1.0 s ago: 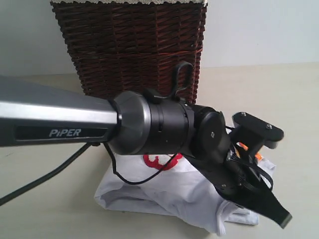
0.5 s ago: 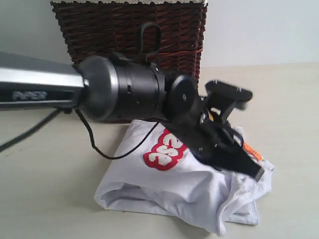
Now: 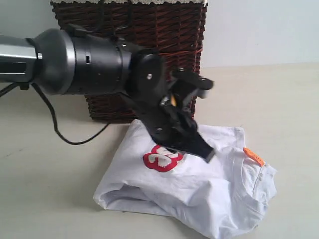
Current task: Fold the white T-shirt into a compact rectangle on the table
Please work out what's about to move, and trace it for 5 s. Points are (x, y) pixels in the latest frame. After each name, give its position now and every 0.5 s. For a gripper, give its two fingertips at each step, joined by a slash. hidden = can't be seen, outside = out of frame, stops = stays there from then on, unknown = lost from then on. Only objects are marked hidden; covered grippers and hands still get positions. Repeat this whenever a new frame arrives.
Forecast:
robot's left gripper: (185, 155)/(185, 156) (170, 197)/(171, 197) (226, 226)/(226, 227) (234, 194)/(235, 194) (167, 102)/(167, 102) (18, 107)/(18, 108) outside outside outside outside outside

